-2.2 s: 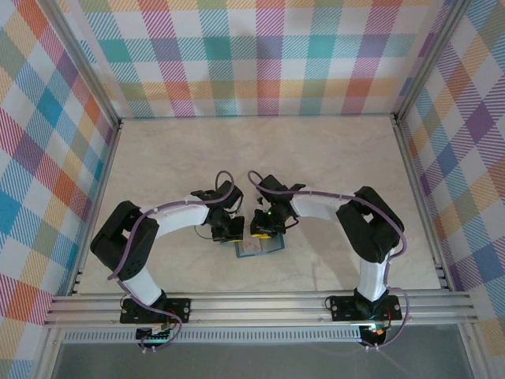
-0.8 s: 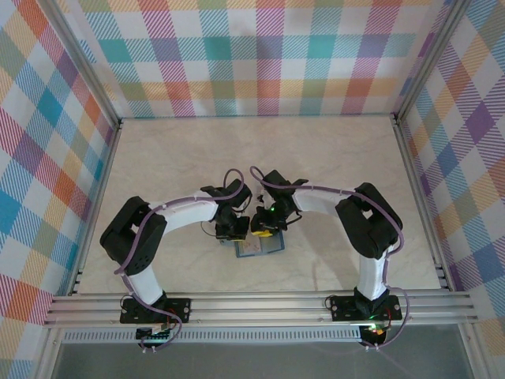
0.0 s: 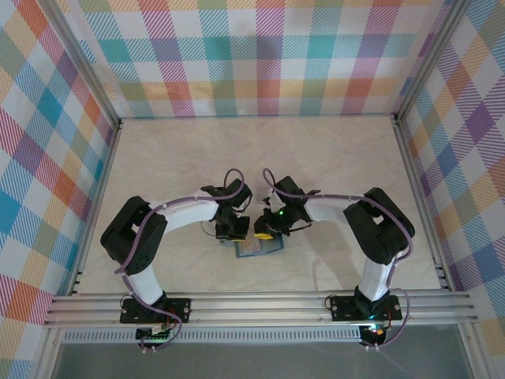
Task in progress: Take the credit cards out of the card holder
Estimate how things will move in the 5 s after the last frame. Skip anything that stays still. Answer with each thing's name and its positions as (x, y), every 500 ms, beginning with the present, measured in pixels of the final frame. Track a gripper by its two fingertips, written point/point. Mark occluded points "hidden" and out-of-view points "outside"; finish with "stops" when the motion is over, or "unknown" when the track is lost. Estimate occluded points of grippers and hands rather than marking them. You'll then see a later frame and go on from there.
pale pink credit card: (252, 239) (259, 237) (267, 235) (266, 234) (268, 226) (272, 199) (270, 183) (272, 185) (272, 189) (270, 196) (270, 196)
robot's left gripper: (241, 240)/(241, 240) (241, 240)/(241, 240) (241, 240)/(241, 240) (241, 239)/(241, 239) (240, 238)/(242, 238) (239, 226)/(242, 226) (228, 230)/(233, 229) stops
robot's right gripper: (254, 234)/(257, 236) (258, 235)/(260, 235) (270, 229)/(271, 229) (264, 230)/(267, 230) (271, 221)/(271, 221) (275, 195)/(275, 194) (274, 178)/(274, 178) (274, 181)/(274, 180) (273, 187)/(273, 186) (271, 193)/(271, 188) (270, 186)/(271, 180)

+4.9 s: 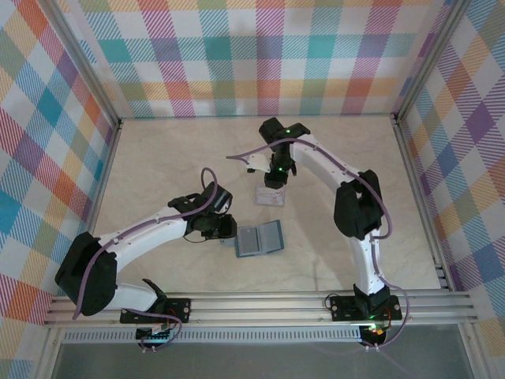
robot's left gripper: (227, 232)/(233, 232) (228, 237)/(232, 236) (225, 237)/(226, 237) (226, 238)/(226, 238) (229, 235)/(230, 235) (224, 245)/(225, 245) stops
robot's right gripper: (271, 186)/(272, 180) (263, 192)/(265, 189) (256, 212)/(257, 212) (246, 229)/(247, 229) (243, 239)/(244, 239) (237, 241)/(240, 242) (237, 241)/(246, 241) (237, 241)/(246, 242) (238, 242)/(248, 243) (249, 238)/(261, 238) (258, 237)/(271, 235)

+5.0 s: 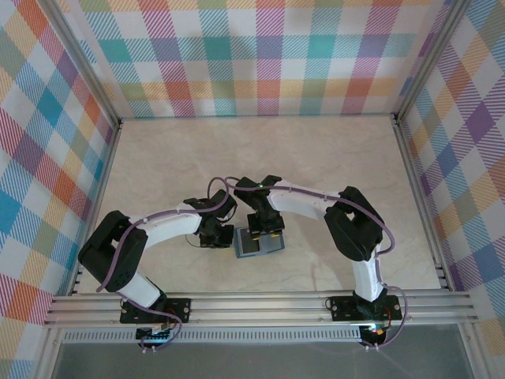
robot's left gripper: (224, 244)/(225, 244) (227, 240)/(227, 240) (239, 235)/(240, 235) (242, 237)/(243, 237) (241, 240)/(242, 240) (241, 240)/(242, 240) (239, 240)/(239, 240) (232, 242)/(232, 242) (243, 237)/(243, 237) (240, 240)/(240, 240) (240, 241)/(240, 241)
robot's right gripper: (258, 237)/(271, 235) (271, 237)/(285, 234) (272, 239)/(284, 237) (268, 237)/(280, 235) (253, 230)/(262, 230) (250, 236)/(255, 236) (252, 238)/(258, 239) (251, 237)/(259, 238) (254, 231)/(261, 233) (254, 236)/(260, 237) (252, 236)/(257, 237)

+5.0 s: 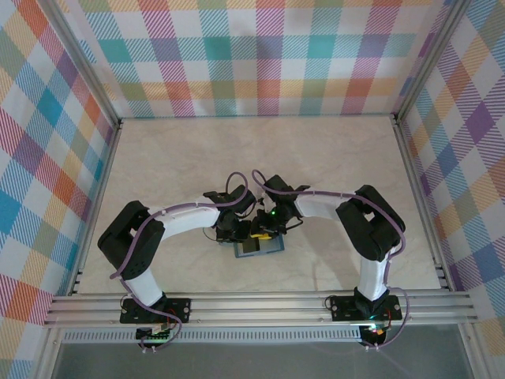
black credit card: (250, 240) (249, 240) (249, 240) (249, 240) (251, 240) (256, 240) (264, 238) (263, 238) (262, 235) (270, 222) (273, 191)
robot's left gripper: (240, 241)/(240, 241) (240, 241)/(240, 241) (240, 241)/(240, 241) (239, 241)/(240, 241) (239, 241)/(239, 241) (239, 241)/(239, 241) (239, 240)/(240, 240) (239, 240)/(240, 240) (239, 240)/(240, 240) (237, 240)/(240, 240) (233, 229)/(238, 229)
robot's right gripper: (251, 236)/(257, 237) (253, 237)/(255, 238) (254, 236)/(255, 237) (254, 236)/(256, 237) (256, 237)/(257, 237) (263, 235)/(264, 235) (271, 234)/(272, 234) (265, 233)/(268, 233) (264, 233)/(265, 233) (273, 219)/(273, 219) (276, 189)/(276, 188)

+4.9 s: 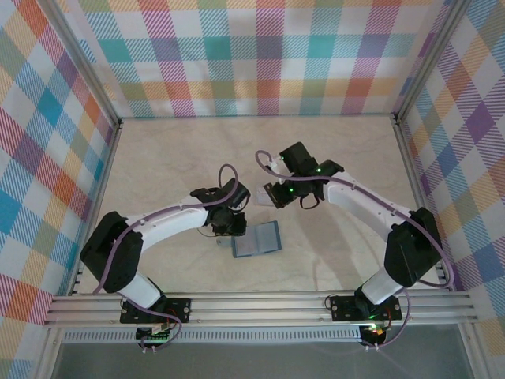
black credit card: (273, 195) (275, 176) (272, 180) stops
robot's left gripper: (236, 231)/(240, 231) (221, 232)/(226, 231) (220, 231)/(225, 231) (218, 233)/(224, 232) (217, 233)/(223, 232) (216, 234)/(222, 233) (222, 237)/(227, 236) (225, 241)/(228, 241) stops
robot's right gripper: (275, 194)/(276, 194) (276, 176)/(277, 175) (273, 178)/(273, 178) (274, 181)/(276, 175) (272, 164)/(275, 156) (275, 172)/(281, 165) (271, 197)/(277, 195) (258, 221)/(262, 221) (247, 238)/(250, 238) (237, 241)/(240, 242) (236, 241)/(243, 242)

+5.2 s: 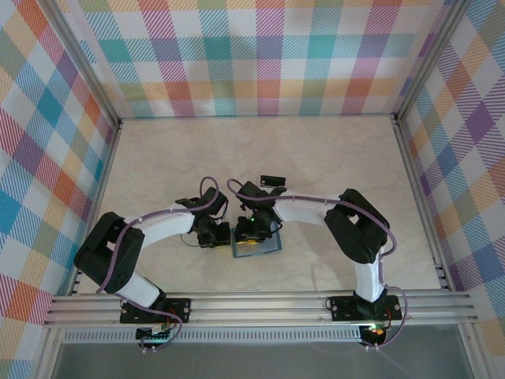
robot's left gripper: (225, 244)/(227, 244) (224, 244)/(227, 244) (224, 244)/(227, 244) (224, 244)/(227, 244) (236, 239)/(238, 239) stops
robot's right gripper: (239, 242)/(247, 242) (249, 239)/(262, 238) (258, 238)/(272, 236) (269, 241)/(283, 239) (273, 241)/(283, 239) (265, 236)/(272, 235) (260, 238)/(262, 238) (274, 236)/(275, 236) (274, 235)/(276, 235) (245, 236)/(248, 237) (255, 230)/(259, 231)

